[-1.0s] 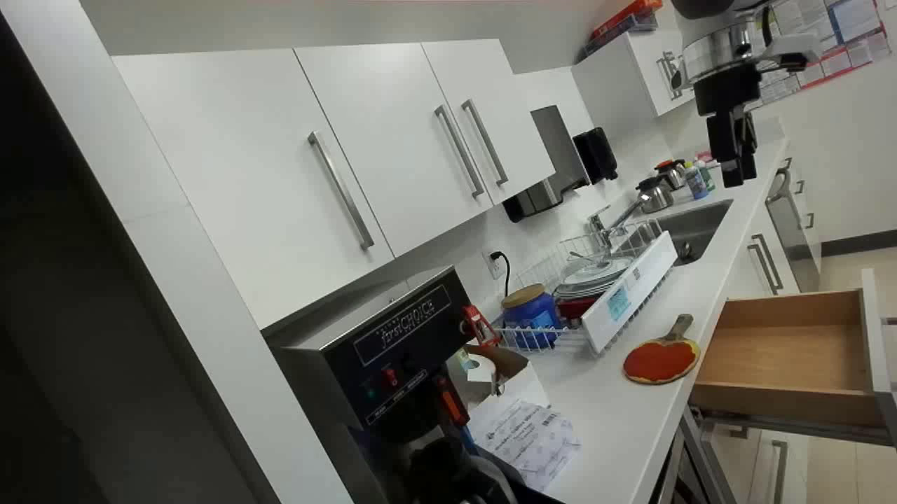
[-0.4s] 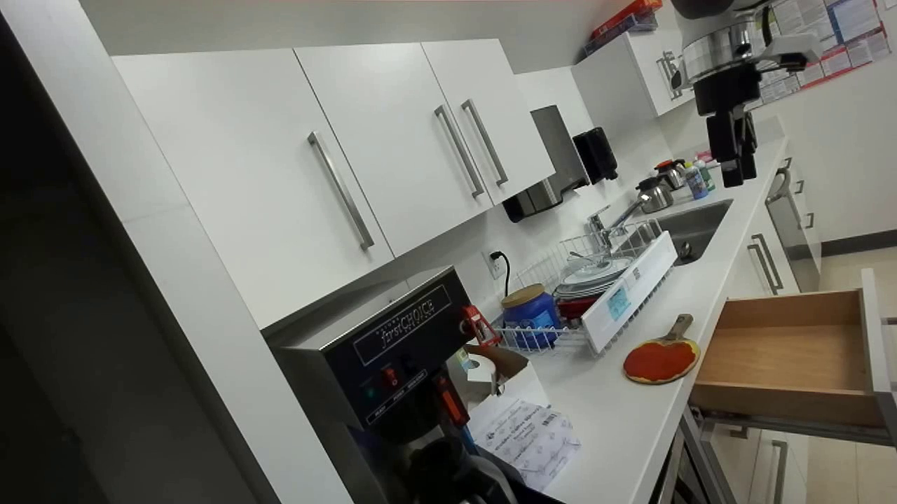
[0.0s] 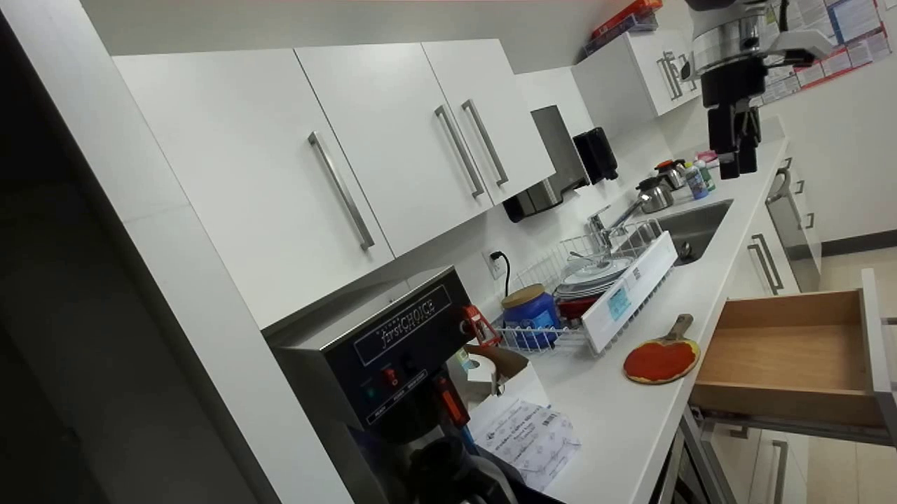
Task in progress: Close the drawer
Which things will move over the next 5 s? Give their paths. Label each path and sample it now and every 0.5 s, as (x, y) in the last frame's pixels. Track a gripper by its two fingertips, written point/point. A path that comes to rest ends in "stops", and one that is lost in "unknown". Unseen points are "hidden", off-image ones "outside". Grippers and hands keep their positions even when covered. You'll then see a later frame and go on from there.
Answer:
wooden drawer with white front: (793, 360) (793, 360) (793, 360) (793, 360) (793, 360) (793, 360) (793, 360) (793, 360) (793, 360) (793, 360) (775, 360)
gripper: (745, 173)/(729, 178) (788, 179)/(762, 179) (823, 223)/(793, 222) (847, 240)/(815, 240) (855, 248)/(815, 242) outside/(852, 267) outside/(889, 299) outside outside outside (888, 335)/(887, 334)

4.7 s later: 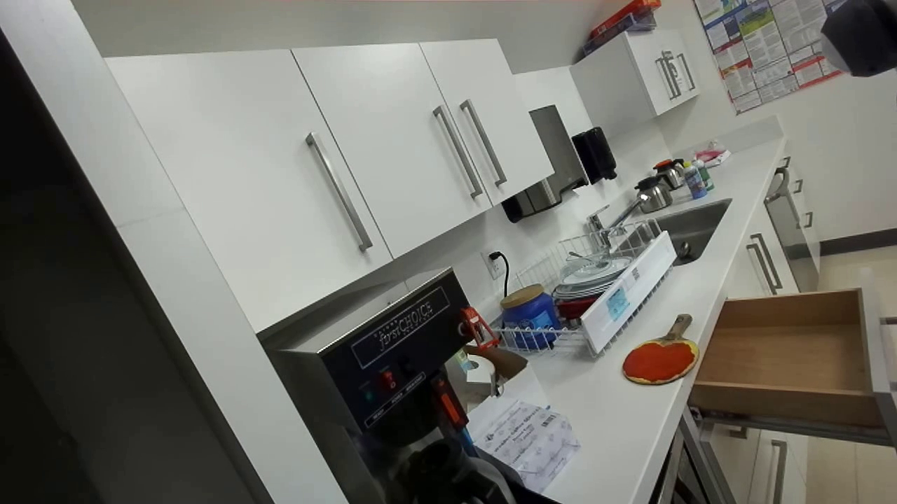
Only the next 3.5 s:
wooden drawer with white front: (793, 360) (759, 360) (725, 360) (691, 360) (659, 358) (656, 358) stops
gripper: outside (865, 333)/(865, 333) (818, 337)/(818, 337) (765, 339)/(765, 339) (733, 339)/(733, 339) (725, 342)/(725, 342) (793, 338)/(792, 338) (828, 317)/(827, 316)

